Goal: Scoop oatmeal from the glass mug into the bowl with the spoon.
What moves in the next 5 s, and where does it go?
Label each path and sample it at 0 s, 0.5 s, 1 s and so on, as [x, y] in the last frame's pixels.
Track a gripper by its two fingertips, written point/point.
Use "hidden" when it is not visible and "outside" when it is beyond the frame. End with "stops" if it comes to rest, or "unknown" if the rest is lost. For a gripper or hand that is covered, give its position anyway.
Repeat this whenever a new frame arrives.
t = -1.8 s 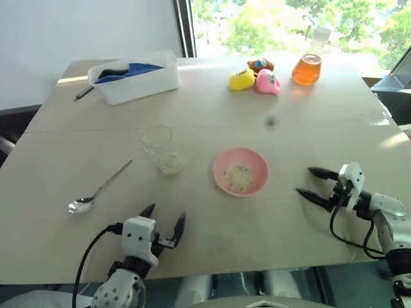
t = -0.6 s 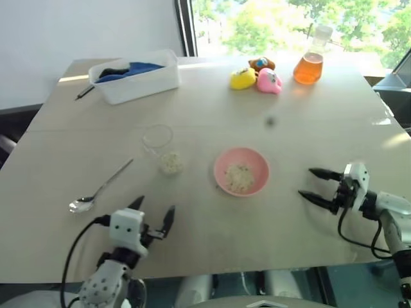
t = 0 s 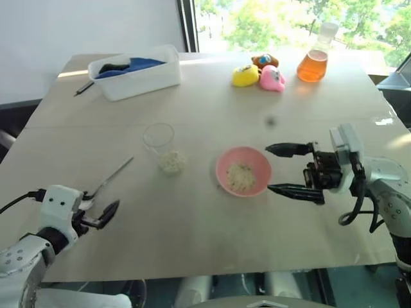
metal spoon: [100, 188] [100, 188] [100, 188] [123, 200] [147, 211] [185, 193] [212, 179] [217, 179] [217, 179] [219, 176] [221, 171]
left gripper: [85, 193]/[119, 200] [82, 183]/[111, 193] [102, 187]/[115, 194] [125, 199]/[133, 204] [147, 211]/[152, 215] [182, 195]/[185, 198] [208, 181]/[210, 184] [214, 182]/[216, 185] [213, 183]/[216, 188] [172, 172]/[189, 183] [122, 158]/[146, 169]
right gripper: [265, 148]/[266, 187] [264, 148]/[265, 185] [263, 144]/[263, 181] [259, 152]/[260, 188] [255, 160]/[258, 195] [245, 159]/[240, 180] [233, 154]/[221, 164] [224, 153]/[216, 158] [221, 152]/[218, 154] [224, 148]/[222, 150] [226, 144]/[225, 145]

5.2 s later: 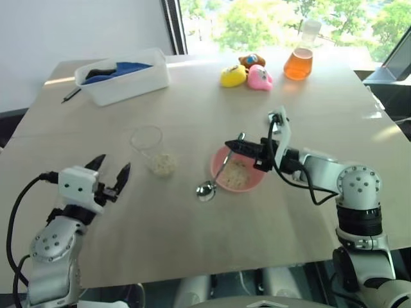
metal spoon: [220, 169] [221, 168] [222, 168] [223, 168] [223, 169] [224, 167] [225, 167] [225, 167] [224, 167] [223, 151] [224, 142]
glass mug with oatmeal: [153, 151] [153, 151] [153, 151] [153, 151] [153, 151] [153, 150] [158, 144] [158, 143] [161, 142] [162, 142] [164, 143]
left gripper: [106, 154]/[130, 162] [112, 140]/[134, 148] [123, 133]/[142, 141] [127, 130]/[144, 137] [136, 127]/[151, 135] [143, 124]/[157, 132] [150, 124]/[160, 130] [152, 131]/[156, 134] [153, 136]/[157, 139] stops
right gripper: [227, 142]/[225, 143] [229, 141]/[227, 142] [230, 141]/[228, 142] [231, 141]/[229, 142] [231, 142]/[229, 143] [232, 141]/[230, 142] [233, 141]/[231, 142] [233, 141]/[231, 142] [232, 140]/[231, 141] [232, 124]/[231, 126] [233, 115]/[231, 116]

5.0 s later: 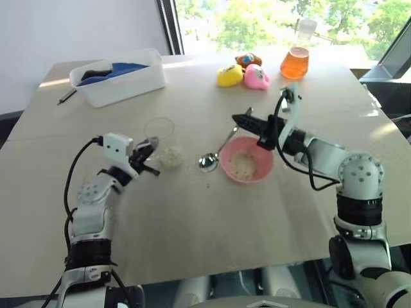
metal spoon: [224, 142] [216, 87] [215, 87] [207, 90] [204, 95] [200, 99] stops
glass mug with oatmeal: [164, 143] [180, 144] [183, 148] [175, 148] [174, 148] [173, 149] [174, 149] [175, 150] [179, 150] [189, 164] [189, 158]
left gripper: [155, 137]/[159, 140] [168, 130]/[170, 135] [172, 135]/[175, 139] [164, 139]/[168, 142] [161, 139]/[164, 142] [157, 140]/[161, 143] [153, 140]/[161, 144] [150, 140]/[162, 145] [155, 148]/[168, 153] [164, 151]/[169, 153] [164, 144]/[169, 146]
right gripper: [233, 115]/[231, 116] [229, 51]/[227, 53] [227, 51]/[225, 53] [217, 54]/[215, 56] [212, 59]/[210, 61] [207, 64]/[205, 65] stops

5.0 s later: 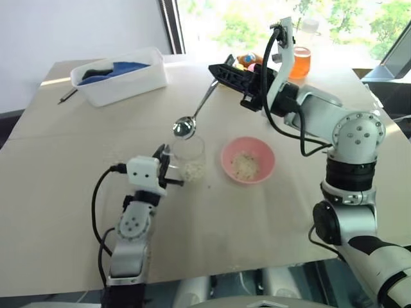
metal spoon: [202, 101] [207, 120] [209, 118] [211, 115] [214, 113] [219, 111] [229, 105] [237, 101] [243, 99] [252, 101] [265, 120]
glass mug with oatmeal: [189, 158] [192, 151] [193, 148] [194, 145] [196, 142] [199, 138] [202, 135] [206, 131] [209, 128] [208, 125] [197, 123]
left gripper: [164, 144]/[169, 146] [171, 133]/[176, 135] [175, 128]/[179, 131] [179, 123]/[182, 127] [182, 119]/[186, 123] [185, 117]/[188, 121] [187, 114]/[190, 117] [189, 110]/[193, 113] [192, 107]/[196, 111] [191, 106]/[195, 109] [180, 105]/[184, 108]
right gripper: [210, 65]/[208, 67] [206, 94]/[204, 97] [210, 92]/[208, 95] [214, 91]/[211, 93] [218, 89]/[216, 91] [227, 86]/[225, 88] [240, 80]/[238, 82] [253, 77]/[251, 80] [262, 78]/[260, 80] [272, 80]/[270, 82] [279, 94]/[277, 96]

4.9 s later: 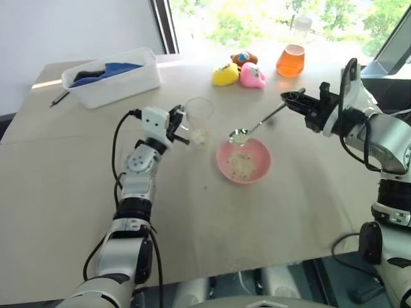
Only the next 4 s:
metal spoon: [265, 119] [265, 124] [258, 124] [238, 127] [219, 131] [200, 135] [195, 137] [201, 135] [203, 135]
glass mug with oatmeal: [197, 123] [195, 122] [196, 123] [195, 127] [195, 131] [192, 137] [186, 139] [191, 138] [193, 139]
left gripper: [180, 105]/[184, 108] [177, 105]/[180, 108] [177, 106]/[181, 108] [177, 111]/[181, 114] [177, 116]/[181, 119] [174, 121]/[178, 124] [157, 126]/[173, 135] [153, 139]/[171, 145] [146, 190]/[176, 202]
right gripper: [283, 93]/[280, 95] [266, 99]/[264, 101] [254, 101]/[251, 107] [242, 82]/[239, 86] [230, 62]/[227, 66] [232, 42]/[228, 46] [249, 58]/[245, 61] [273, 91]/[270, 94] [317, 159]/[304, 169]

